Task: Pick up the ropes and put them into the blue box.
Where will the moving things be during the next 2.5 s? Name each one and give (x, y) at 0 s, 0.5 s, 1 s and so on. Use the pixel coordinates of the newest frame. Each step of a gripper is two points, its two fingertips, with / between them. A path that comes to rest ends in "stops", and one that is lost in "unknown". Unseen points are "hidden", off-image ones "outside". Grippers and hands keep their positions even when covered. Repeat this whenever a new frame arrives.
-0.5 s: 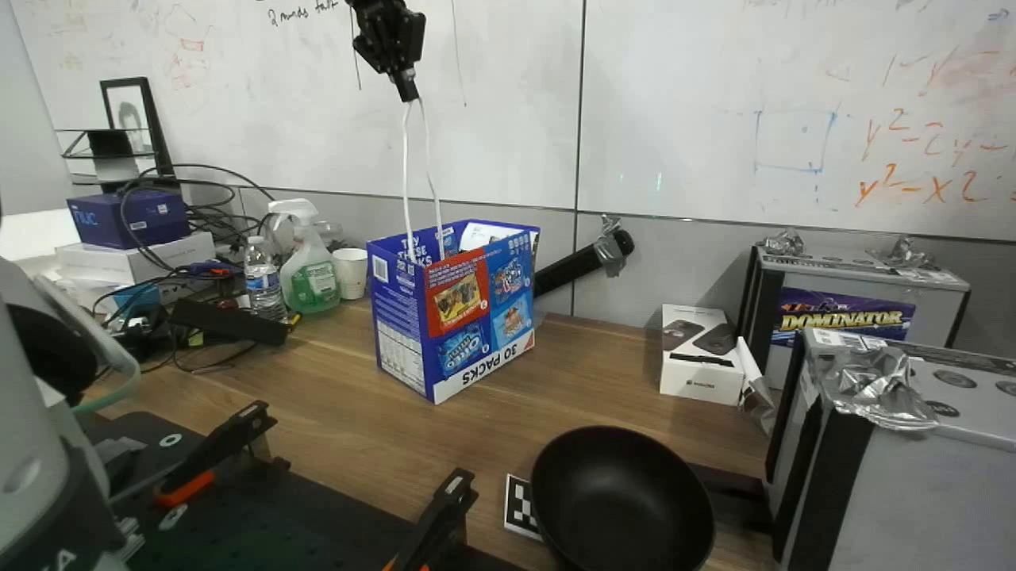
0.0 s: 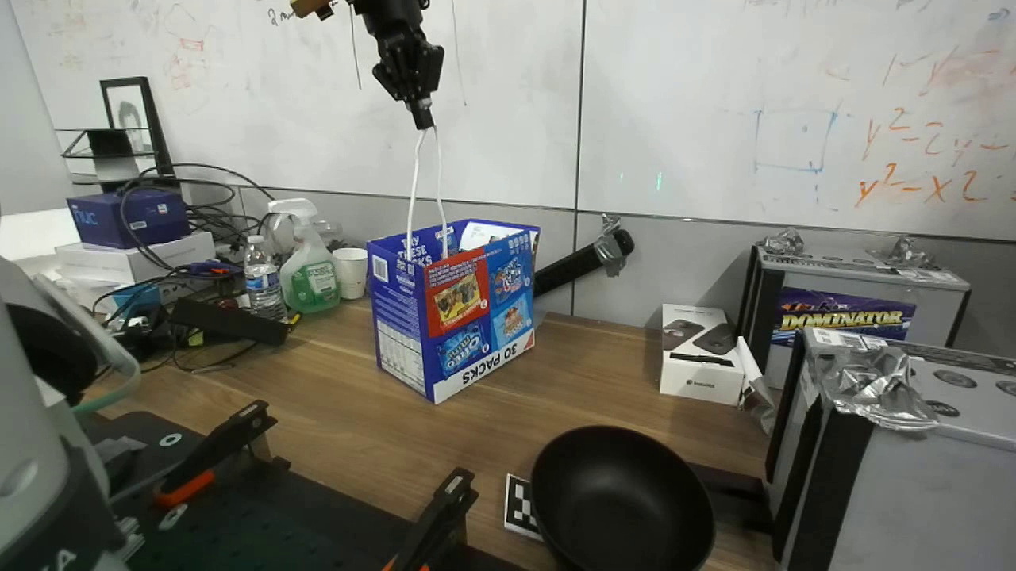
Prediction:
gripper: (428, 128)/(426, 128) (434, 137)/(422, 140) (439, 132)/(402, 140) (365, 95)/(320, 110) (312, 38)/(262, 63) (340, 40)/(281, 64)

